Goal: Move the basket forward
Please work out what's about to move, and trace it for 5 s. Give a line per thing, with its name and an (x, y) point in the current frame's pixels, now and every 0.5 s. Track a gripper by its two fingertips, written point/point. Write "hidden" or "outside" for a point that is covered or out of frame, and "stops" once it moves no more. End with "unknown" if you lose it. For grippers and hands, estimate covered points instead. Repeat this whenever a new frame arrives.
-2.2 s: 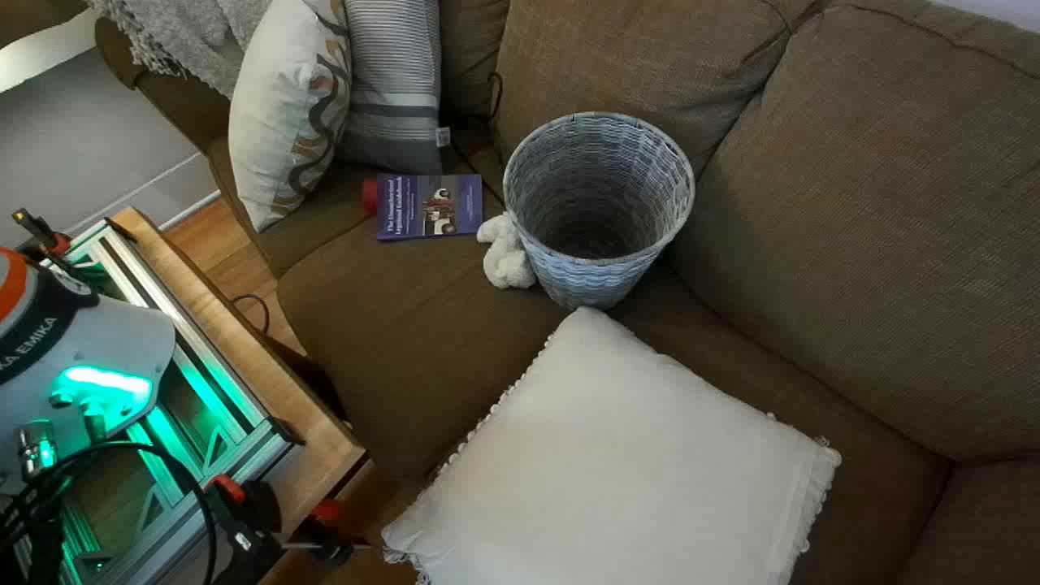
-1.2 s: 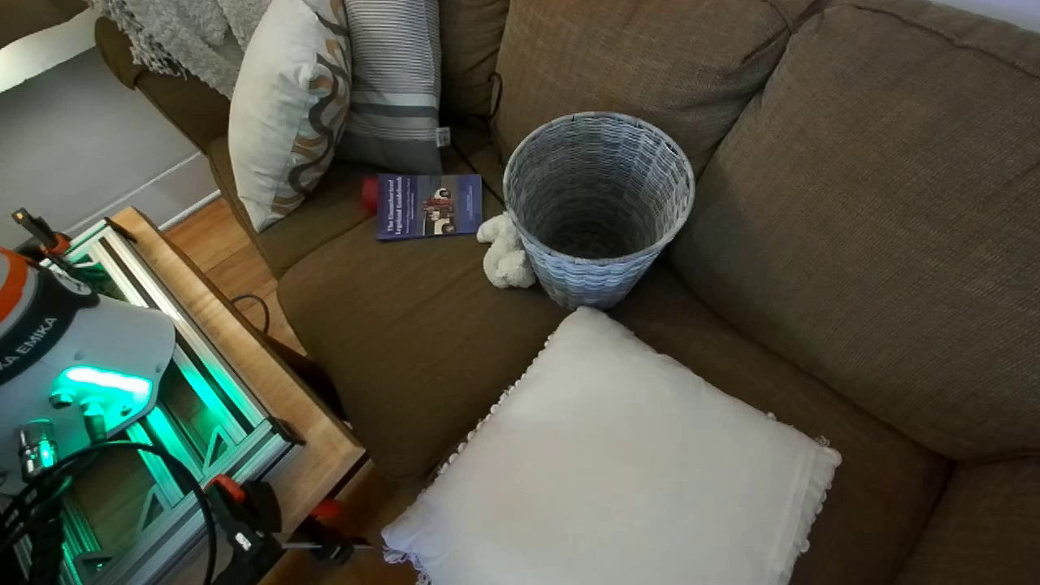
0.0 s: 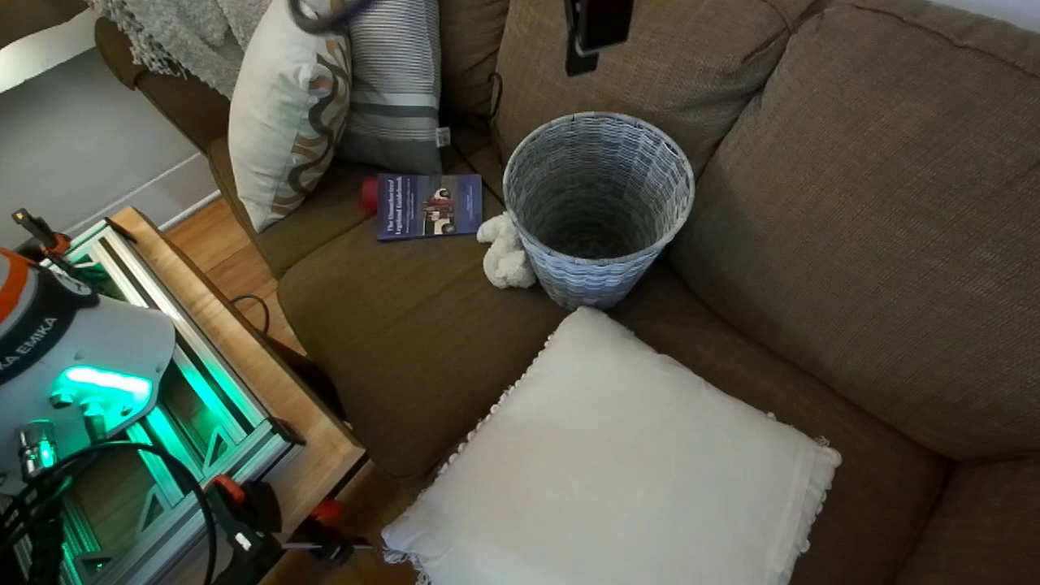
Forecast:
gripper: (581, 73)/outside (620, 189)/(613, 118) (631, 272)/(636, 212) (630, 280)/(632, 230) (646, 283)/(637, 232) (653, 301)/(633, 258) (650, 253)/(643, 236) (627, 254)/(624, 249) (630, 259)/(615, 231) (630, 268)/(612, 234) (644, 275)/(636, 261)

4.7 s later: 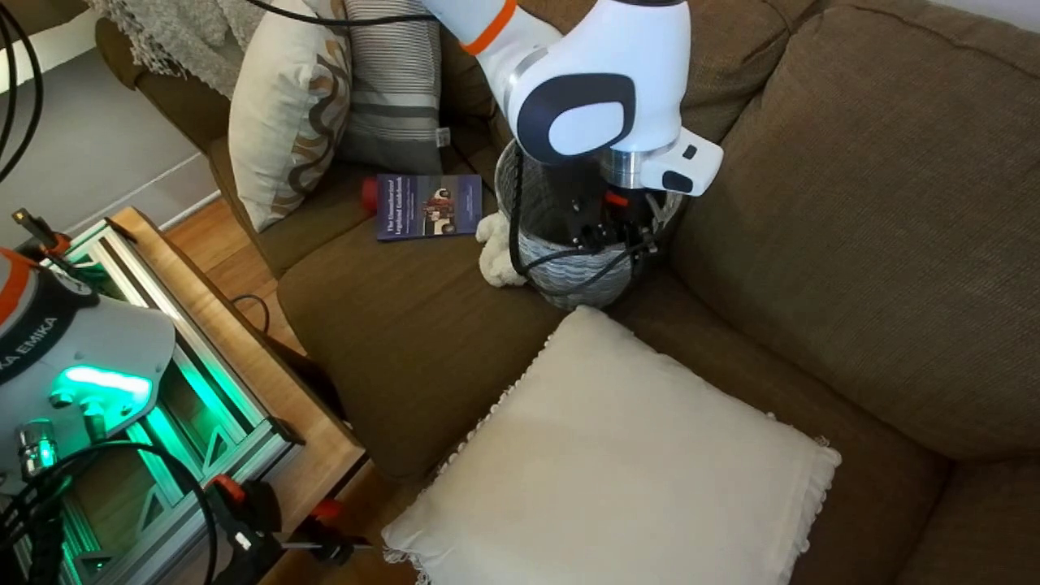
gray wicker basket: (590, 211) (582, 198) (542, 163) (498, 154) (445, 197) (419, 206) (403, 203) (382, 200) (292, 205) (294, 216) (295, 227)
gripper: (638, 282)/(625, 256) (632, 252)/(629, 246) (609, 212)/(606, 206) (552, 145)/(548, 139) (475, 215)/(472, 210) (467, 226)/(463, 222) (466, 227)/(462, 223) (436, 195)/(431, 192) (356, 180)/(350, 178) (352, 196)/(346, 194) (383, 210)/(377, 208)

